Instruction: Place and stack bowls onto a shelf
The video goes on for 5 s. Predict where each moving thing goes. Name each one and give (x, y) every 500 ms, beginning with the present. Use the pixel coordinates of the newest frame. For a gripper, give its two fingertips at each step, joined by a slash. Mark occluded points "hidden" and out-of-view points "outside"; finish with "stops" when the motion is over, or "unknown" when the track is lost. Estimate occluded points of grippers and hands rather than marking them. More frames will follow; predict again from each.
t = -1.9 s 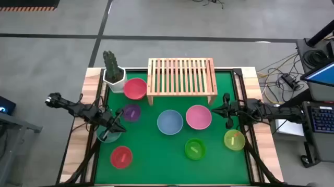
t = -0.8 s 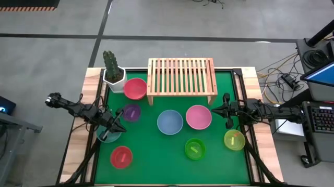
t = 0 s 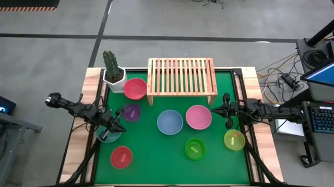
robot's left gripper: (126, 131)/(126, 132) (126, 131)/(126, 132) (124, 129)/(124, 129) (112, 121)/(112, 121) (100, 113)/(99, 113) (97, 106)/(97, 106) (116, 93)/(116, 93) (134, 108)/(134, 108) (130, 120)/(131, 122) (137, 119)/(138, 123) (134, 120)/(135, 123)
robot's right gripper: (211, 111)/(211, 111) (211, 111)/(211, 111) (211, 111)/(211, 111) (214, 104)/(214, 104) (214, 100)/(214, 100) (212, 97)/(212, 97) (211, 99)/(211, 99) stops

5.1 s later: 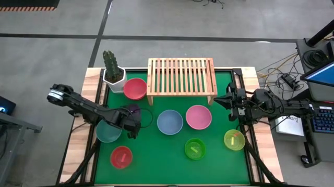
small translucent purple bowl: (131, 113) (133, 113) (139, 106) (151, 86) (157, 74) (160, 72) stops
robot's left gripper: (134, 120)/(135, 123) (135, 122)/(135, 122) (141, 123)/(141, 123) (155, 98)/(155, 98) (159, 81)/(159, 81) (164, 81)/(164, 81) (164, 78)/(165, 82) (156, 84)/(158, 90) (142, 96)/(143, 102) (137, 97)/(138, 103) (136, 95)/(138, 100)

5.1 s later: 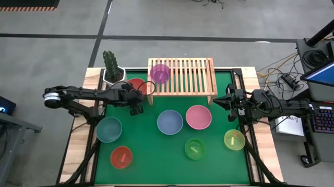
large red bowl: (135, 89) (135, 89) (135, 96) (151, 102) (179, 92) (192, 74) (189, 68) (188, 66) (194, 69) stops
robot's left gripper: (136, 96)/(138, 101) (137, 101)/(137, 101) (133, 108)/(133, 108) (153, 119)/(153, 119) (184, 105)/(184, 105) (193, 87)/(193, 87) (191, 81)/(191, 81) (190, 79)/(190, 79) (189, 78)/(190, 81) (179, 81)/(179, 86) (168, 110)/(168, 115)
robot's right gripper: (210, 101)/(210, 101) (210, 101)/(210, 101) (210, 101)/(210, 101) (210, 101)/(210, 101) (213, 110)/(213, 110) (223, 116)/(223, 116) (223, 116)/(223, 116) (222, 116)/(222, 116) (222, 116)/(222, 116) (218, 114)/(218, 114) (203, 119)/(203, 119)

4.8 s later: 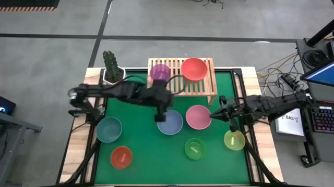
large pink bowl: (198, 117) (198, 117) (198, 117) (198, 117) (199, 116) (198, 115) (196, 115) (191, 113) (188, 86) (199, 62) (197, 63)
robot's left gripper: (172, 100)/(172, 105) (160, 113)/(160, 118) (153, 107)/(154, 112) (150, 104)/(151, 108) stops
robot's right gripper: (207, 117)/(207, 117) (202, 121)/(202, 121) (193, 127)/(193, 127) (189, 134)/(189, 134) (190, 132)/(190, 130) (190, 130)/(190, 124) (192, 130)/(192, 129) (190, 129)/(190, 129) (188, 96)/(188, 96) (194, 75)/(194, 75) (193, 76)/(193, 76)

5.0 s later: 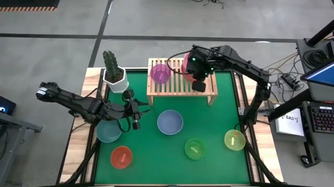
robot's left gripper: (149, 104)/(150, 109) (149, 104)/(150, 109) (149, 104)/(150, 109) (149, 105)/(150, 109) (149, 105)/(150, 109) (153, 112)/(153, 116) (149, 134)/(150, 138) (132, 156)/(135, 159) (127, 163)/(130, 166) (129, 161)/(133, 164) (132, 165)/(132, 166)
robot's right gripper: (193, 76)/(193, 76) (191, 77)/(192, 73) (187, 71)/(188, 66) (185, 70)/(185, 70) (183, 74)/(183, 74) (189, 105)/(189, 105) (193, 132)/(193, 131) (193, 139)/(193, 139) stops

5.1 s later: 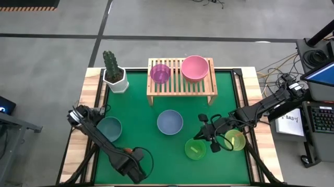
small translucent red bowl: (125, 158) (150, 134) (162, 92) (160, 74) (160, 68) (160, 70) stops
robot's left gripper: (133, 167)/(133, 167) (150, 145)/(150, 145) (160, 98)/(160, 98) (157, 78)/(157, 78) (159, 76)/(159, 76) (159, 77)/(159, 77) (159, 75)/(159, 78) (162, 82)/(162, 85) (158, 101)/(157, 104) (158, 110)/(158, 113) (153, 104)/(154, 107)

